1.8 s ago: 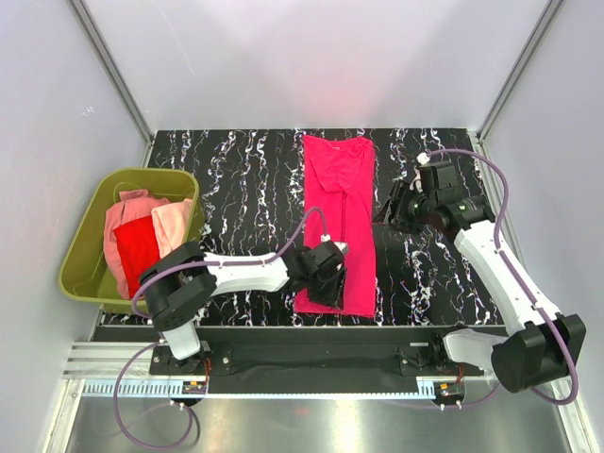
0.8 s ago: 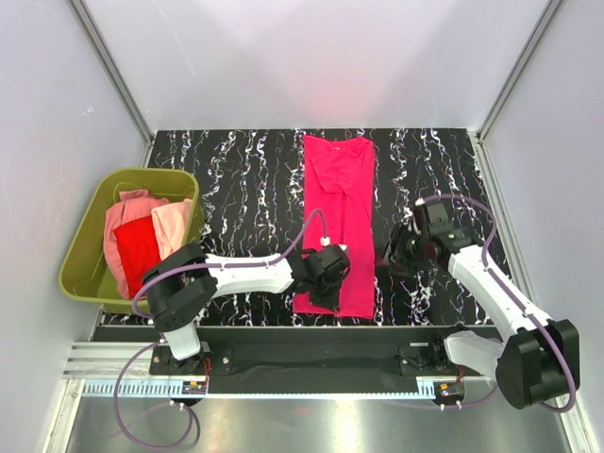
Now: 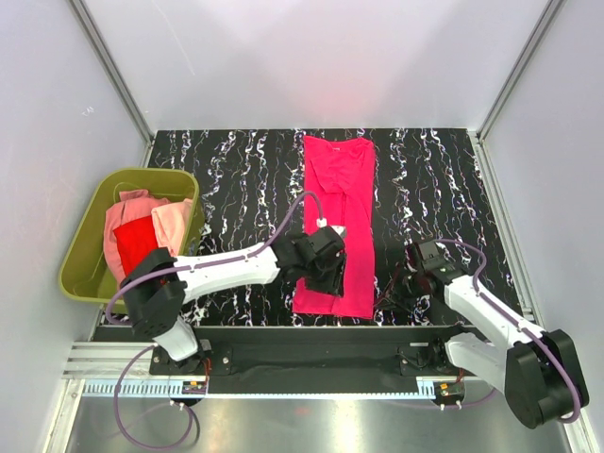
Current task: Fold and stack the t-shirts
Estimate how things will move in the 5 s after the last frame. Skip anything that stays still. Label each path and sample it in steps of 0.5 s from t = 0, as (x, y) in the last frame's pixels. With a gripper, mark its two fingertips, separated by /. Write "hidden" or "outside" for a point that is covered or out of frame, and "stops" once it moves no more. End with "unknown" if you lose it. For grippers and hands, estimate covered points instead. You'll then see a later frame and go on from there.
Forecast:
robot's left gripper: (331, 292)/(342, 295) (341, 302)/(349, 304) (331, 305)/(343, 307) (286, 300)/(299, 300) (286, 307)/(297, 306) (289, 309)/(293, 308) (289, 308)/(294, 308) (297, 310)/(297, 310) (299, 321)/(299, 321) (303, 312)/(303, 312) (304, 263)/(304, 263)
robot's right gripper: (375, 305)/(376, 305) (369, 315)/(369, 315) (373, 306)/(376, 308) (371, 308)/(379, 315) (370, 312)/(377, 317) (370, 311)/(375, 316) (369, 313)/(375, 317) (371, 317)/(371, 317) (376, 320)/(376, 320) (376, 302)/(376, 302) (364, 256)/(364, 256)

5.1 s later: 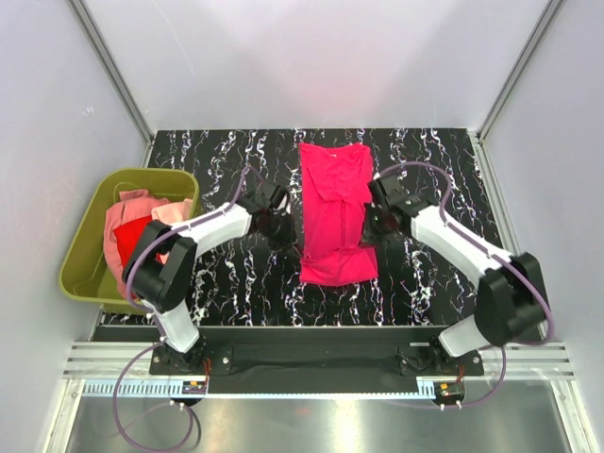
bright pink t-shirt: (337, 214) (337, 201) (337, 195) (338, 189) (338, 189) (338, 189) (338, 189) (338, 189) (338, 193) (338, 200) (339, 204)
robot's left gripper: (302, 255)/(302, 255) (301, 201)/(301, 201) (301, 187)/(301, 187) (306, 175)/(307, 174) (286, 187)/(294, 181) (291, 232)/(302, 228) (296, 236)/(307, 233) (304, 237)/(308, 237) (299, 239)/(299, 239) (293, 254)/(295, 254) (298, 225)/(307, 224)
robot's right gripper: (362, 245)/(362, 245) (368, 198)/(368, 198) (371, 186)/(371, 186) (373, 179)/(373, 179) (369, 177)/(384, 180) (374, 226)/(382, 229) (370, 235)/(378, 238) (372, 237)/(375, 238) (379, 240)/(379, 240) (380, 252)/(380, 252) (373, 228)/(383, 232)

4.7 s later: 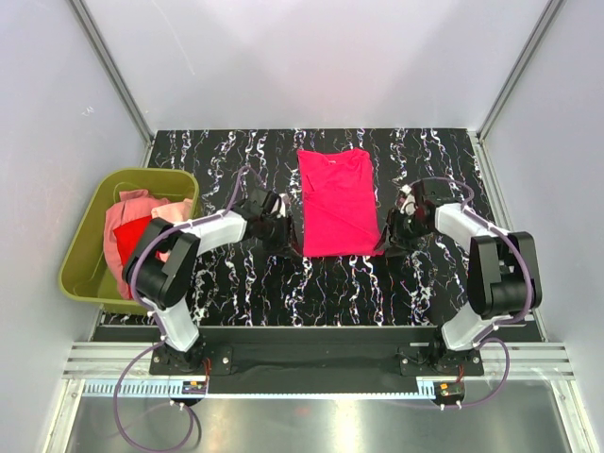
bright pink t-shirt: (339, 204) (339, 204) (338, 203) (337, 201) (337, 201) (337, 201) (337, 201) (336, 202) (333, 212) (331, 222) (332, 223)
robot's left gripper: (291, 255)/(301, 253) (296, 216)/(305, 213) (304, 219)/(304, 219) (300, 219)/(303, 218) (304, 225)/(311, 223) (301, 259)/(308, 258) (297, 256)/(310, 253) (306, 254)/(308, 253) (293, 264)/(293, 264) (283, 276)/(290, 275) (282, 275)/(294, 273)
robot's right gripper: (376, 250)/(386, 254) (369, 211)/(379, 214) (369, 203)/(369, 203) (359, 193)/(370, 198) (375, 225)/(375, 226) (366, 256)/(368, 257) (364, 239)/(381, 243) (367, 238)/(381, 241) (364, 263)/(364, 263) (357, 267)/(365, 271) (357, 272)/(367, 277)

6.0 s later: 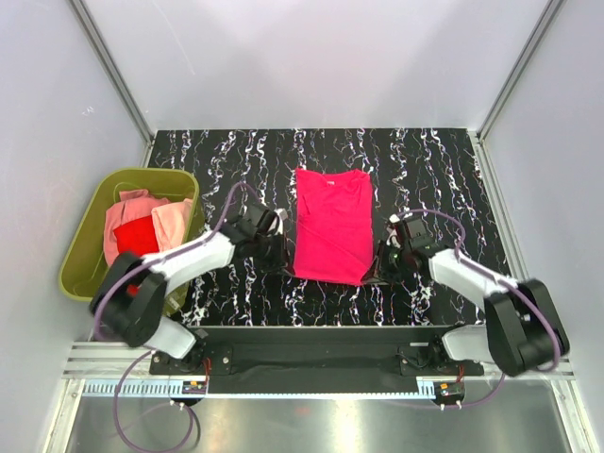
bright pink t-shirt: (333, 227) (333, 222) (332, 216) (330, 201) (328, 198) (327, 198) (328, 201) stops
robot's left gripper: (293, 273)/(293, 273) (288, 273)/(288, 273) (291, 205)/(291, 205) (296, 166)/(296, 166) (287, 161)/(294, 157) (299, 182)/(307, 180) (297, 204)/(305, 201) (308, 165)/(317, 162) (307, 177)/(316, 174) (305, 166)/(316, 161) (310, 206)/(321, 202)
robot's right gripper: (364, 281)/(364, 281) (369, 277)/(369, 277) (365, 215)/(365, 215) (358, 178)/(359, 179) (352, 170)/(370, 176) (354, 200)/(369, 206) (356, 221)/(361, 223) (358, 184)/(370, 188) (368, 179)/(368, 179) (370, 173)/(373, 175) (351, 212)/(352, 212)

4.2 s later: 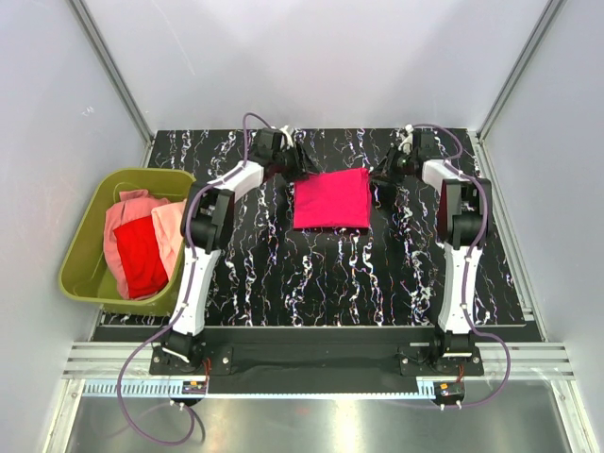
robot's left gripper: (308, 176)/(317, 172) (303, 174)/(314, 170) (301, 215)/(313, 212) (306, 177)/(318, 173) (300, 182)/(312, 178) (298, 179)/(309, 174) (296, 179)/(308, 173) (294, 191)/(308, 189) (300, 228)/(313, 231) (304, 229)/(316, 232) (306, 229)/(317, 232)
robot's right gripper: (371, 175)/(373, 177) (353, 185)/(354, 186) (357, 221)/(357, 222) (357, 179)/(368, 184) (360, 177)/(366, 179) (369, 175)/(370, 175) (365, 171)/(376, 179) (369, 188)/(381, 196) (370, 190)/(382, 198) (369, 195)/(369, 195) (381, 183)/(381, 183)

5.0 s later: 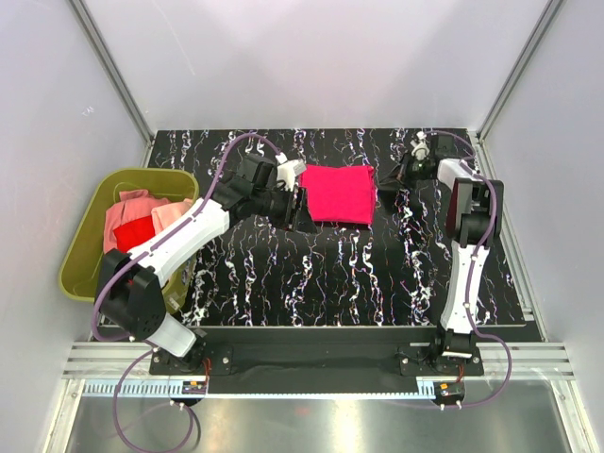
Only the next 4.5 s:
bright pink t-shirt: (337, 195) (337, 195) (337, 195) (345, 190) (385, 171) (412, 162) (431, 156) stops
robot's left gripper: (306, 229)/(317, 232) (305, 229)/(317, 232) (298, 220)/(311, 224) (297, 220)/(310, 223) (299, 222)/(311, 225) (301, 226)/(313, 228) (303, 229)/(315, 231) (304, 227)/(316, 229) (304, 222)/(316, 225) (304, 222)/(316, 224)
robot's right gripper: (381, 184)/(381, 184) (377, 182)/(387, 191) (359, 186)/(369, 193) (371, 188)/(371, 188) (412, 169)/(412, 169) (448, 160)/(448, 160) (458, 156)/(459, 156) (464, 145)/(481, 149) (409, 143)/(409, 143) (389, 168)/(389, 168)

